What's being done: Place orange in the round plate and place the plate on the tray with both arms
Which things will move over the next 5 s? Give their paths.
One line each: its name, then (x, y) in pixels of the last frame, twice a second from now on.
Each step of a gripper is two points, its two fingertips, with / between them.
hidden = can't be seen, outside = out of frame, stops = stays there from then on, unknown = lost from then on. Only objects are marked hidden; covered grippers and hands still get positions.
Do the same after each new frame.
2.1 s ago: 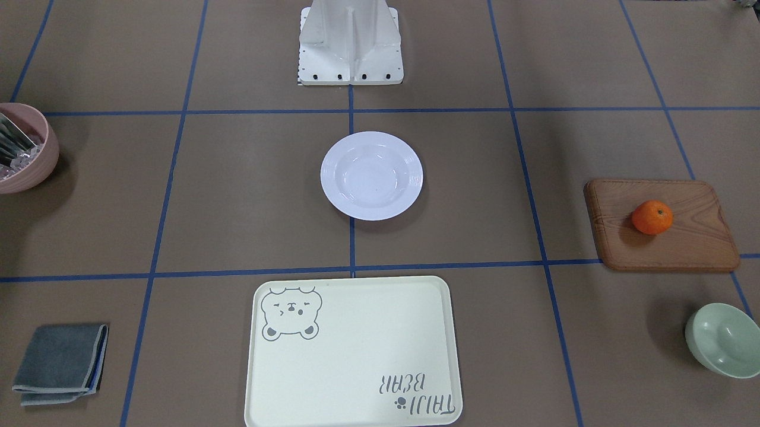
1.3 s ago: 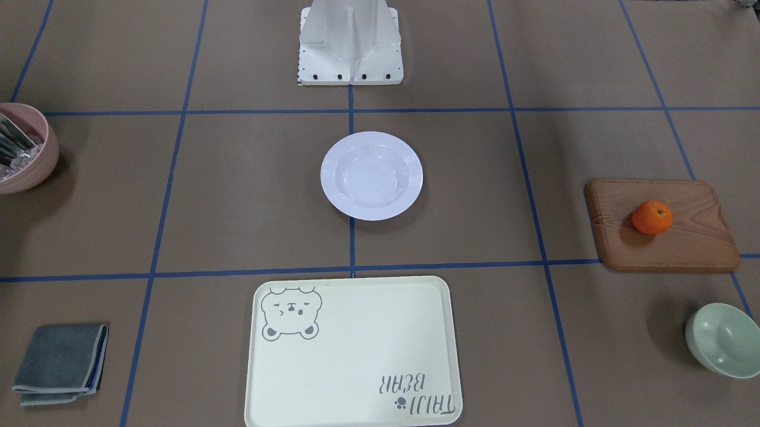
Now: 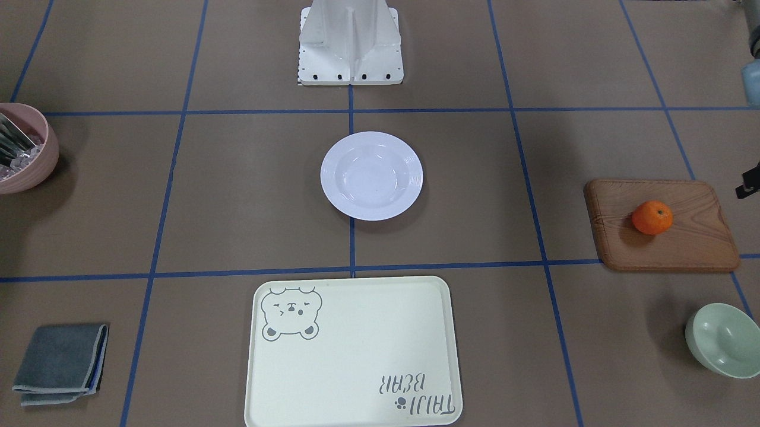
orange: (652, 217) (652, 217) (652, 217) (651, 218) (650, 218) (650, 218) (650, 218) (648, 219) (640, 222) (544, 219) (463, 210)
robot's left gripper: outside/(738, 194) (708, 201)/(664, 202) (698, 209)/(656, 210) (690, 214)/(649, 215) (674, 209)/(636, 208) (679, 210)/(640, 209) (670, 213)/(631, 212) (667, 215)/(630, 214) (654, 219)/(622, 219) (569, 223)/(534, 228) (428, 189)/(394, 197)

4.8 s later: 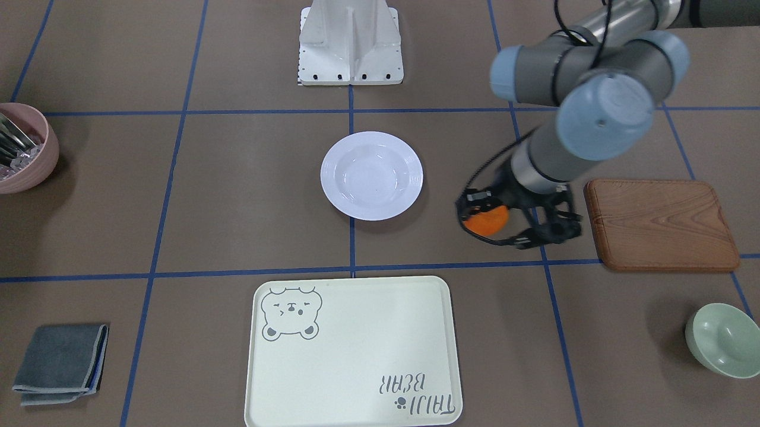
orange: (486, 216) (438, 204) (389, 192) (375, 181) (373, 172) stops
robot's left gripper: (482, 203)/(447, 210) (401, 185)/(368, 191) (394, 182)/(363, 187) (393, 170)/(364, 174) (410, 161)/(369, 165) (469, 186)/(423, 190) (612, 228)/(560, 230) (708, 249)/(653, 253) (737, 252)/(682, 257) (749, 253)/(695, 260) (752, 255)/(698, 262)
robot's right gripper: outside outside outside outside outside outside (113, 192)/(69, 198) (256, 185)/(216, 193) (303, 176)/(268, 187) (334, 178)/(303, 190) (343, 171)/(314, 183)

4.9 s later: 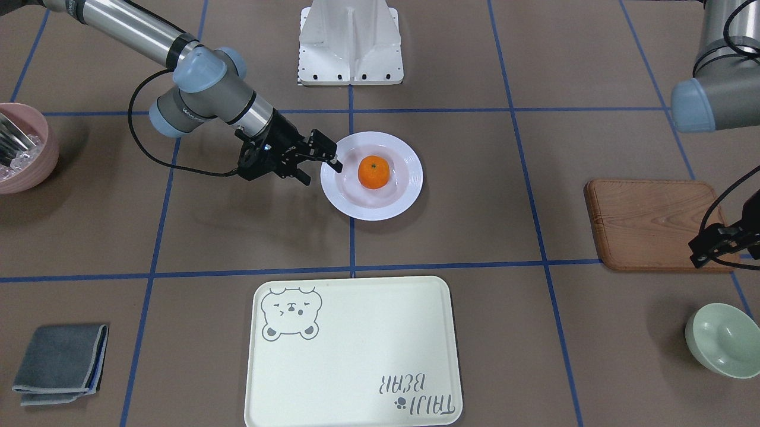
orange: (373, 172) (373, 172) (374, 172) (376, 172) (377, 172) (382, 172) (388, 171) (398, 172) (419, 176) (415, 205) (407, 238)
white round plate: (372, 176) (372, 176) (373, 176) (375, 176) (376, 176) (382, 176) (389, 176) (396, 175) (404, 173) (397, 200) (387, 230)
robot's right gripper: (342, 172)/(313, 184) (349, 168)/(320, 179) (355, 165)/(326, 177) (364, 168)/(335, 178) (364, 170)/(335, 180) (370, 173)/(340, 182) (375, 173)/(345, 182) (381, 173)/(361, 178) (379, 172)/(375, 173) (388, 161)/(385, 162) (371, 201)/(368, 202)

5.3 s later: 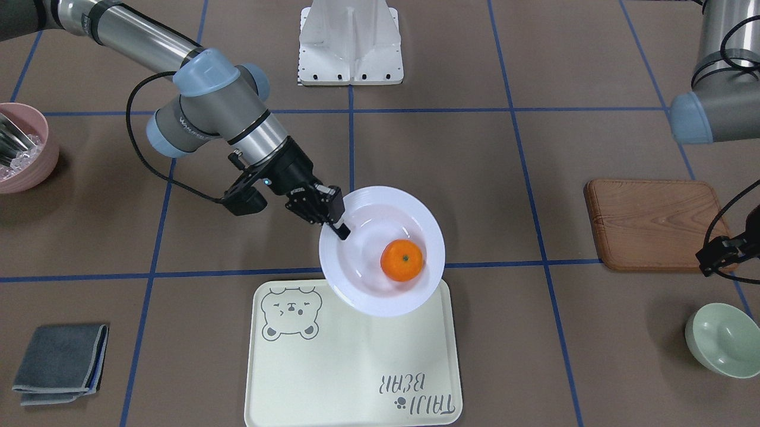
orange: (401, 260) (366, 359) (366, 365) (370, 358) (372, 353) (368, 353) stops
white round plate: (381, 250) (348, 348) (348, 354) (352, 348) (354, 344) (350, 346) (346, 347) stops
robot's left gripper: outside/(708, 271) outside/(708, 272) outside/(713, 275) outside/(717, 276) outside/(717, 277) outside/(717, 277) outside/(716, 277) outside/(714, 274) (758, 254)/(708, 263) outside/(724, 242) outside
robot's right gripper: (336, 264)/(332, 263) (312, 334)/(309, 333) (324, 345)/(320, 343) (336, 329)/(332, 327) (313, 331)/(302, 325) (290, 345)/(254, 330) (183, 339)/(133, 333) outside outside outside outside

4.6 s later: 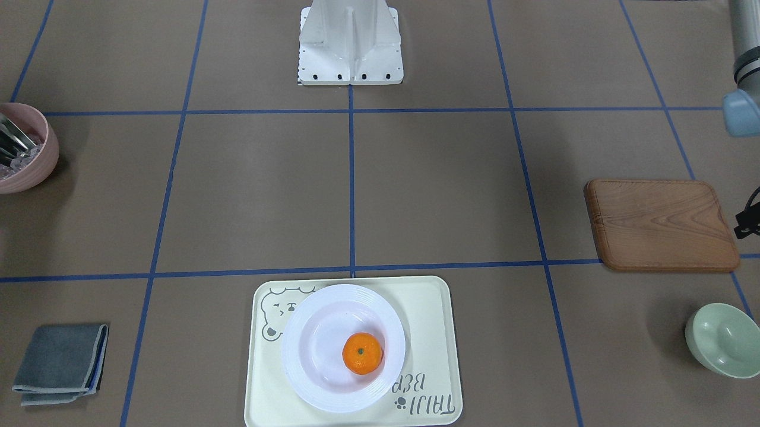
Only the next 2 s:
robot's left gripper: outside/(737, 235) outside outside stops

